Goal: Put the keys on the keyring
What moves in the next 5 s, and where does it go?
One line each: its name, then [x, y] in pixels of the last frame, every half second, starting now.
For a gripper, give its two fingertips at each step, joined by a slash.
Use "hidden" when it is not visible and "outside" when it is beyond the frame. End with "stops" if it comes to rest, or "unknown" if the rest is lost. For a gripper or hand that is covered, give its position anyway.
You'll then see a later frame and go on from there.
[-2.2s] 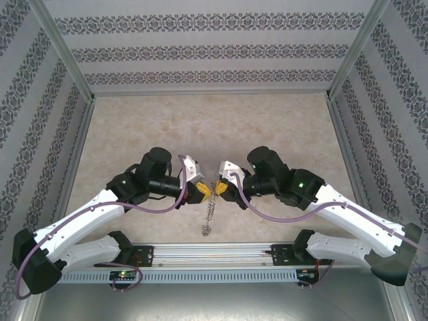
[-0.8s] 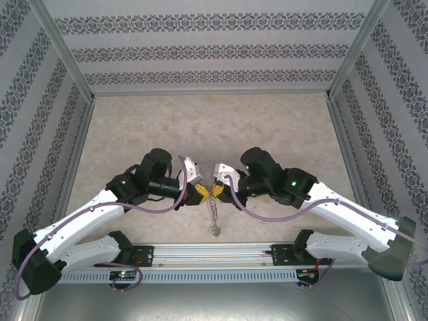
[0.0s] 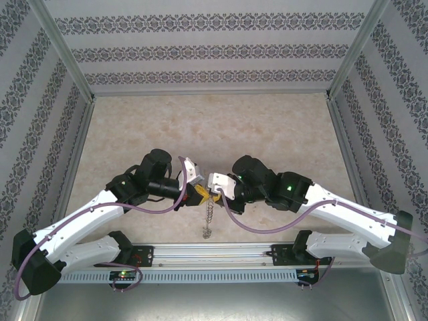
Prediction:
metal keyring plate with rings: [209, 208] [210, 207] [211, 207] [210, 205] [209, 204] [207, 199] [211, 198] [217, 197] [218, 199] stops
key with yellow tag: [215, 198] [215, 201] [216, 199] [217, 198] [217, 200] [216, 201] [222, 197] [225, 197] [225, 196] [223, 191] [213, 190]
robot's left gripper: [209, 197]/[209, 197] [209, 196]/[209, 196] [209, 195]/[209, 195] [210, 193]/[210, 193] [210, 192]/[210, 192] [211, 190]/[211, 191] [208, 180]/[210, 190] [218, 181]/[219, 190] [219, 189]/[219, 189] stops
robot's right gripper: [214, 199]/[214, 198] [215, 200]/[216, 197] [220, 193]/[222, 187] [214, 194]/[216, 188] [212, 196]/[213, 191] [213, 193]/[214, 192] [223, 186]/[223, 186] [223, 190]/[223, 189] stops

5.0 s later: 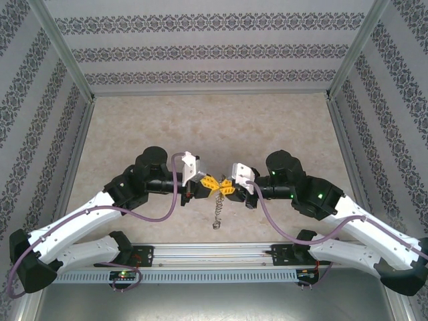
key with yellow tag: [213, 190] [228, 183] [226, 187] [224, 191] [225, 193] [226, 194] [226, 194] [224, 193] [225, 187] [224, 189] [224, 192]
robot's left gripper: [219, 188]/[219, 188] [217, 175]/[219, 187] [219, 183]/[220, 193] [220, 186]/[220, 192] [221, 191]/[221, 191] [222, 194]/[222, 194] [220, 190]/[220, 190] [220, 189]/[220, 189] [216, 184]/[217, 189] [220, 184]/[220, 189] [222, 186]/[222, 191]

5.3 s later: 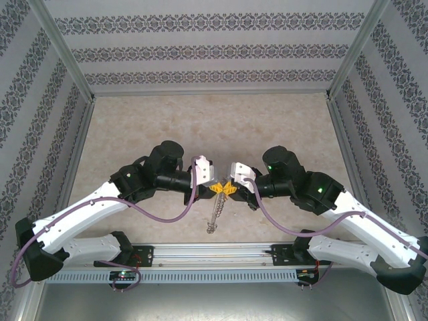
key with yellow tag: [225, 193] [219, 193] [212, 191] [211, 188] [209, 188] [212, 190] [220, 188] [225, 184] [221, 188] [215, 190] [213, 189]
robot's left gripper: [222, 190]/[222, 190] [218, 190]/[218, 190] [217, 188]/[217, 188] [215, 185]/[215, 185] [214, 185]/[214, 185] [214, 186]/[214, 186] [213, 185]/[213, 185] [214, 178]/[215, 187] [217, 186]/[217, 186] stops
robot's right gripper: [224, 192]/[224, 191] [224, 195]/[224, 189] [221, 193]/[222, 187] [221, 189]/[221, 187] [225, 191]/[228, 182] [217, 190]/[219, 181] [217, 186]/[217, 185] [220, 186]/[220, 185] [220, 186]/[220, 185] [219, 189]/[220, 185] [221, 190]/[221, 184]

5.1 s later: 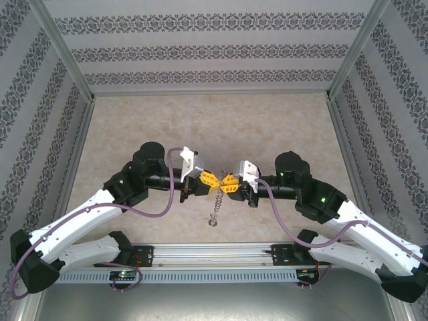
key with yellow tag: [213, 189] [218, 189] [223, 190] [222, 190] [216, 191] [215, 189] [221, 188] [225, 188] [225, 188] [224, 191] [224, 192]
robot's left gripper: [219, 184]/[219, 185] [218, 179]/[218, 186] [217, 180]/[218, 188] [217, 187]/[217, 187] [219, 189]/[219, 189] [222, 186]/[222, 186] [222, 180]/[222, 186] [222, 185]/[222, 192] [222, 184]/[222, 194] [221, 181]/[222, 192] [222, 189]/[222, 190]

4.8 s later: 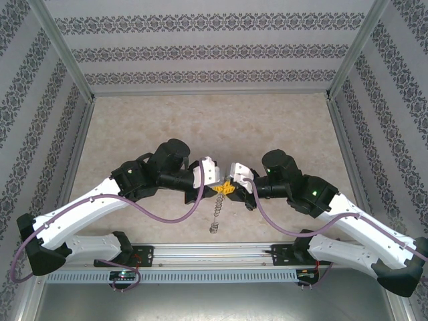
metal keyring plate with rings: [219, 203] [219, 205] [217, 204] [213, 203] [210, 203] [213, 202] [214, 201] [216, 202] stops
key with yellow tag: [224, 192] [223, 194] [225, 191] [221, 192] [216, 195] [221, 190] [225, 189] stops
robot's left gripper: [221, 188]/[221, 189] [219, 190]/[219, 190] [217, 189]/[217, 189] [217, 190]/[217, 190] [217, 189]/[217, 189] [216, 187]/[216, 187] [217, 187]/[217, 187] [217, 187]/[217, 187] [213, 175]/[214, 187] [215, 178]/[216, 189] [218, 183]/[219, 189]

